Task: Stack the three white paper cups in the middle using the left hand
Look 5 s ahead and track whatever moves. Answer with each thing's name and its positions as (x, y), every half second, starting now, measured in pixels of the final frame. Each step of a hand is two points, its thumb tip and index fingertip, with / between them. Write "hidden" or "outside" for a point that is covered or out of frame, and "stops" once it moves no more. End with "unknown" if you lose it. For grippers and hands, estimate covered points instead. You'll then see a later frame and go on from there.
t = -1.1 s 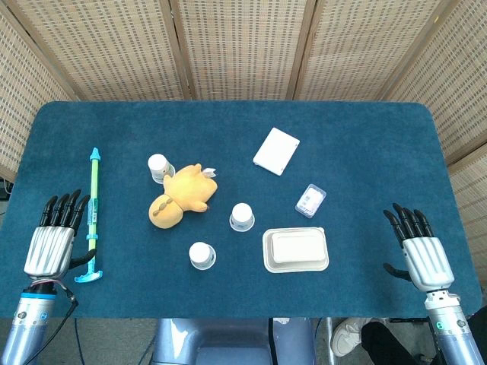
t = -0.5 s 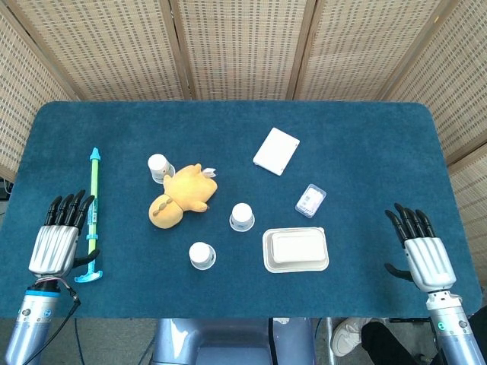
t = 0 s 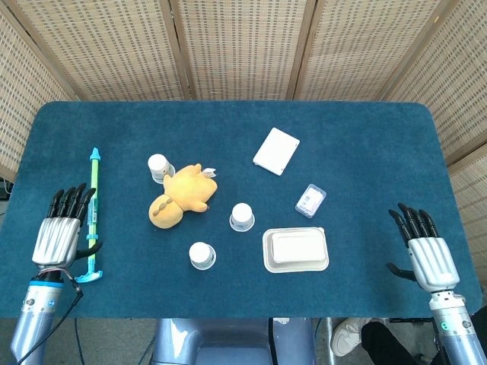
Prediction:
white paper cup: (161, 168) (161, 168) (161, 168) (162, 168) (163, 168) (163, 161) (185, 160) (234, 180) (242, 203) (240, 210) (241, 210)
left robot hand: (102, 242)/(96, 189) (118, 197)/(118, 149) (140, 177)/(143, 137) (156, 178)/(160, 144) (159, 177)/(163, 149) (159, 170)/(164, 143) (178, 168)/(186, 141) (226, 189)/(240, 161) (236, 210)/(252, 184) (235, 218)/(253, 191) (235, 219)/(254, 190)
right robot hand: (387, 264)/(389, 211) (390, 260)/(394, 206) (397, 255)/(404, 201) (401, 253)/(410, 199) (403, 253)/(412, 199) (401, 253)/(411, 199) (401, 255)/(410, 200) (406, 254)/(418, 199) (412, 253)/(426, 198) stops

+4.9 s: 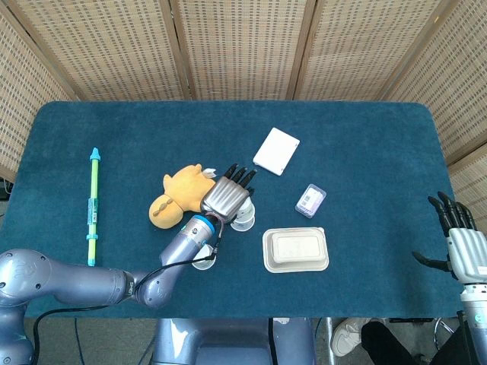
white paper cup: (202, 255) (202, 255) (202, 255) (202, 255) (202, 255) (202, 257) (212, 246) (234, 222) (248, 211) (243, 211) (242, 214)
left robot hand: (235, 217)/(253, 191) (233, 223)/(258, 186) (198, 243)/(224, 211) (173, 261)/(197, 231) (184, 263)/(207, 236) (190, 265)/(211, 241) (200, 254)/(219, 228) (222, 230)/(239, 201) (239, 218)/(253, 190) (234, 218)/(248, 190) (229, 218)/(251, 180)
right robot hand: (412, 252)/(428, 197) (411, 252)/(425, 198) (411, 252)/(425, 198) (410, 253)/(426, 198) (412, 253)/(428, 198) (413, 253)/(429, 198) (413, 253)/(429, 198) (416, 252)/(434, 196) (421, 249)/(442, 195) stops

